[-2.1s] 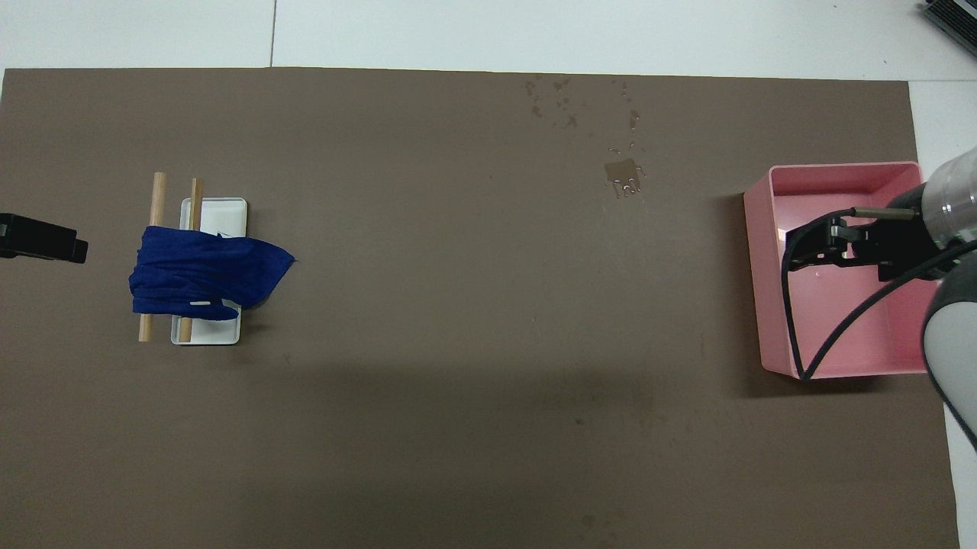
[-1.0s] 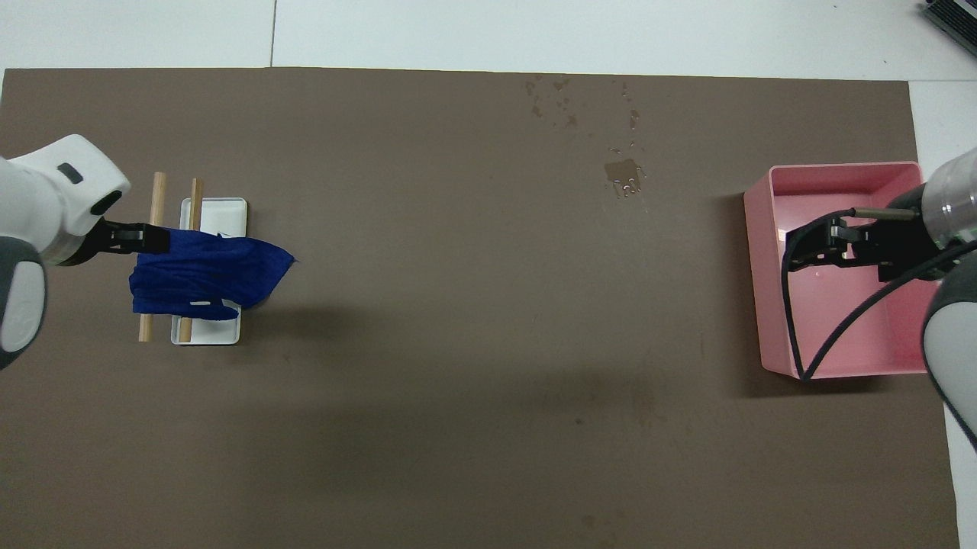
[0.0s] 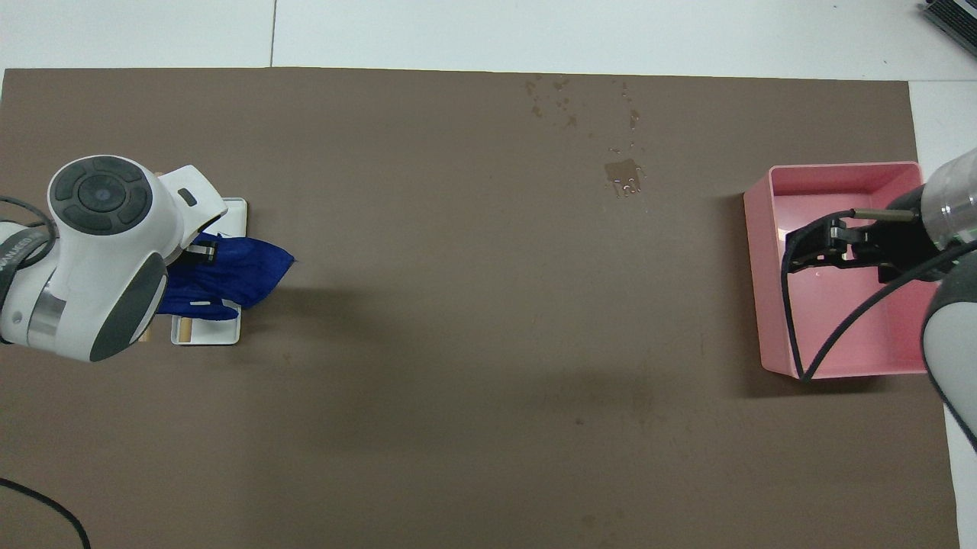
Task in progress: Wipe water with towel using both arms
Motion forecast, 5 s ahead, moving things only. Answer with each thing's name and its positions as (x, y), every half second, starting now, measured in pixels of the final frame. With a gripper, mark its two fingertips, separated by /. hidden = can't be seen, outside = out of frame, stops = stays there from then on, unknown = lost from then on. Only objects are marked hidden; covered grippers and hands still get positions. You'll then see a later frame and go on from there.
blue towel: (206, 271) (205, 275) (196, 276) (189, 277) (188, 275) (352, 223) (436, 165) (546, 209) (575, 192) (573, 194) (563, 181)
robot's left gripper: (187, 255)/(140, 250) (168, 252)/(144, 249) (157, 251)/(150, 250) (157, 261)/(148, 261) (195, 245)/(188, 249) (303, 180)/(300, 189) (423, 111)/(425, 123) (526, 147)/(528, 159) (583, 139)/(585, 151) (576, 116)/(579, 128) (562, 96)/(566, 109)
robot's right gripper: (878, 273)/(792, 264) (878, 275)/(792, 266) (878, 275)/(792, 266) (878, 275)/(792, 266) (878, 275)/(792, 266) (840, 267)/(759, 250) (719, 258)/(656, 215) (618, 207)/(586, 134) (575, 167)/(554, 86) (589, 209)/(553, 139) (587, 219)/(543, 156)

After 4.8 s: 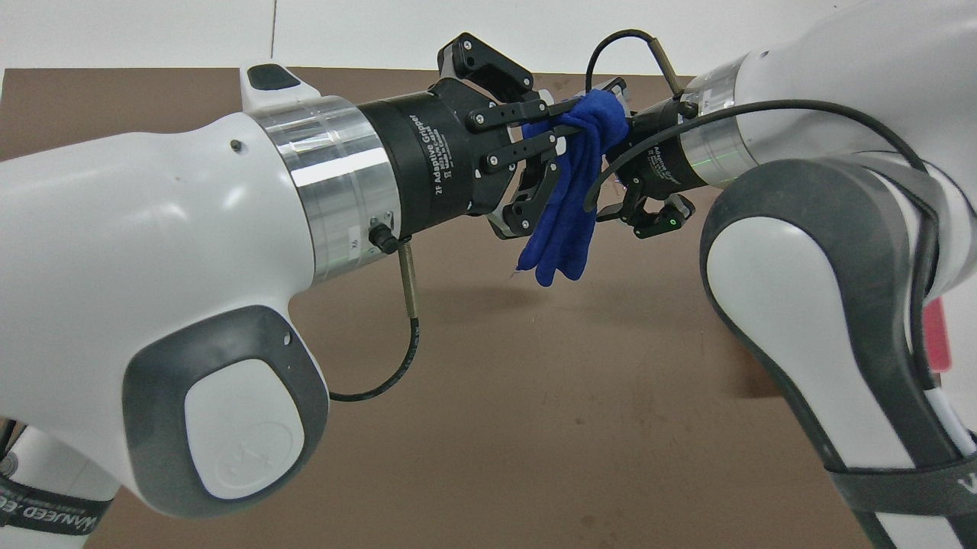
blue towel: (568, 183) (556, 178) (553, 176) (550, 171) (531, 184) (538, 206) (550, 225) (614, 221) (672, 177) (646, 125) (634, 133)
robot's left gripper: (565, 98)/(569, 111) (563, 102)/(567, 114) (557, 114)/(561, 127) (551, 126)/(555, 139) (540, 147)/(543, 159) (466, 131)/(482, 209) (346, 132)/(336, 222) (243, 183)/(181, 224) (128, 247)/(42, 244) (125, 235)/(40, 231) (133, 241)/(49, 237)
robot's right gripper: (595, 215)/(552, 151) (576, 223)/(534, 158) (544, 217)/(515, 165) (528, 193)/(526, 191) (531, 191)/(530, 188) (538, 189)/(536, 187) (553, 190)/(551, 188) (615, 212)/(613, 211) (684, 123)/(681, 122) (651, 72)/(649, 72) (634, 110)/(632, 110)

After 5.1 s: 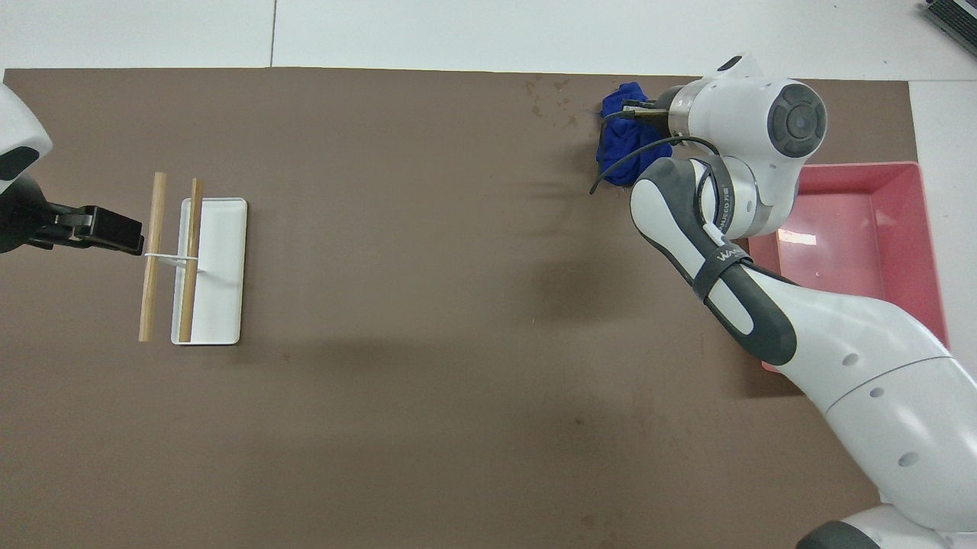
blue towel: (632, 137) (629, 137) (628, 156) (632, 198) (656, 263) (726, 295) (855, 305) (910, 302) (869, 298) (828, 311) (820, 314)
robot's right gripper: (632, 117)/(630, 117) (627, 136)/(625, 136) (623, 157)/(621, 157) (629, 208)/(628, 208) (658, 272)/(656, 272) (760, 283)/(757, 283) (901, 283)/(898, 283) (962, 283)/(960, 283) (861, 291)/(859, 291) (851, 297)/(820, 294) (896, 274)/(825, 263)

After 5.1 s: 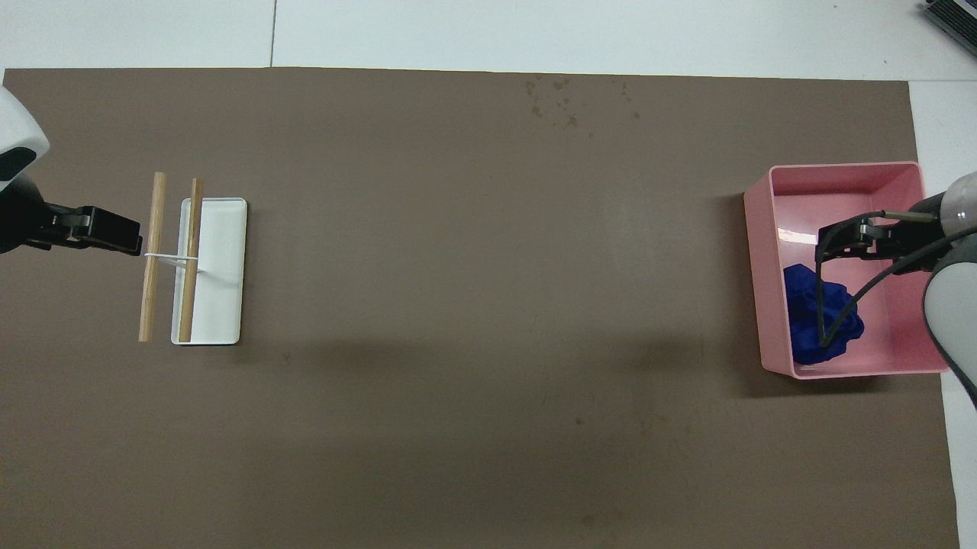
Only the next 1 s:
robot's right gripper: (893, 267)/(820, 255) (929, 248)/(844, 238) (944, 270)/(856, 260)

